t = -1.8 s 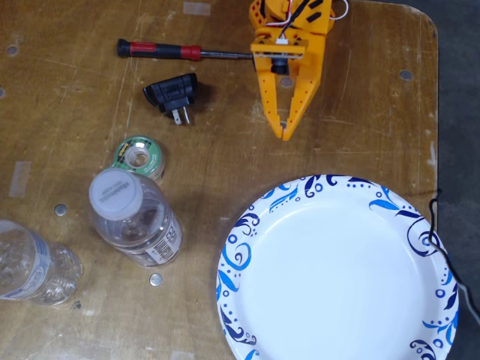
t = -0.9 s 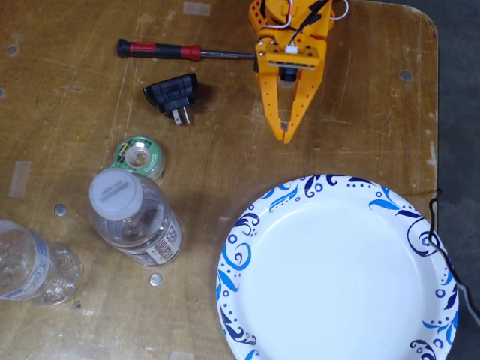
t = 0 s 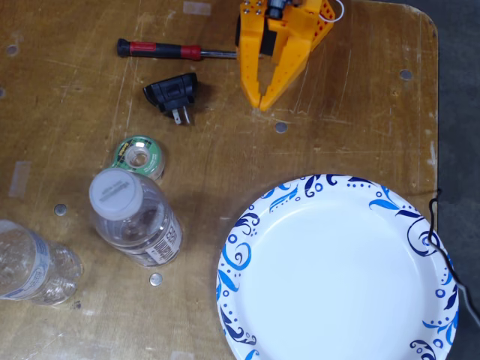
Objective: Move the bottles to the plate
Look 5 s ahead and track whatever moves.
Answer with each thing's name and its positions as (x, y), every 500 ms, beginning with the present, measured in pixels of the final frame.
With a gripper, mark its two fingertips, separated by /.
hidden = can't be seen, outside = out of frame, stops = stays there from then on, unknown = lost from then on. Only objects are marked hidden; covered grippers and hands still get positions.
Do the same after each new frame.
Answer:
vitaminwater bottle with white label: (136, 218) (136, 218) (136, 218) (136, 218) (136, 218) (136, 217) (134, 217) (132, 217) (129, 217) (156, 200) (309, 183)
gripper: (258, 101)/(258, 101) (173, 134)/(173, 134) (143, 154)/(140, 153) (156, 171)/(118, 158) (156, 217)/(112, 200) (131, 216)/(90, 196) (135, 237)/(96, 219) (130, 236)/(90, 219) (113, 230)/(91, 220) (114, 214)/(89, 204) (356, 174)/(313, 183)

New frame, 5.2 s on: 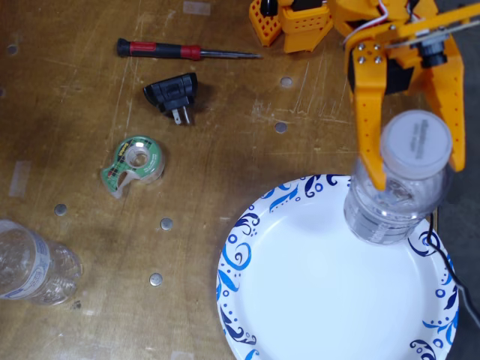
vitaminwater bottle with white label: (398, 179) (389, 218) (378, 231) (373, 227) (372, 224) (361, 240) (343, 270) (325, 300) (329, 296) stops
gripper: (448, 170)/(404, 187) (449, 230)/(410, 245) (430, 238)/(394, 249) (426, 239)/(391, 250) (419, 236)/(385, 246) (417, 229)/(383, 240) (428, 220)/(370, 242) (436, 197)/(377, 224) (336, 172)/(334, 173) (197, 157)/(196, 157) (32, 240)/(6, 220)

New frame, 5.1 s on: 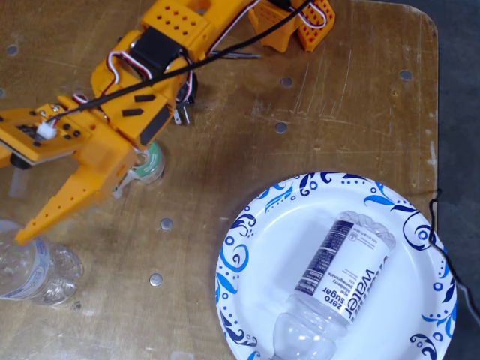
clear water bottle with blue label: (29, 263) (29, 263) (29, 263) (29, 263) (29, 262) (29, 262) (29, 261) (28, 255) (30, 245) (52, 219) (156, 194)
gripper: (18, 240)/outside outside outside outside outside outside outside outside outside outside (166, 173)/(149, 170)

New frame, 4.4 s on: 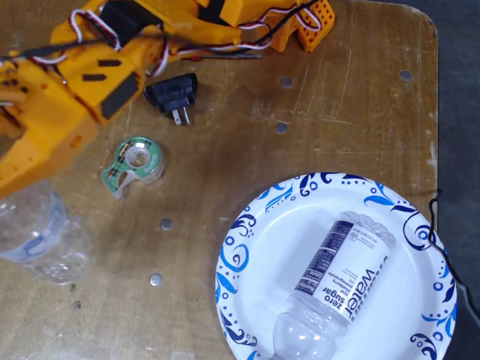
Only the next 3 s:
clear water bottle with blue label: (31, 224) (135, 199) (238, 174) (269, 163) (265, 166) (259, 183) (266, 220)
gripper: outside (130, 183)/(114, 179) (254, 195)/(236, 193) (249, 192)/(229, 190) (258, 189)/(237, 188) (259, 150)/(236, 151) (275, 247)/(257, 246)

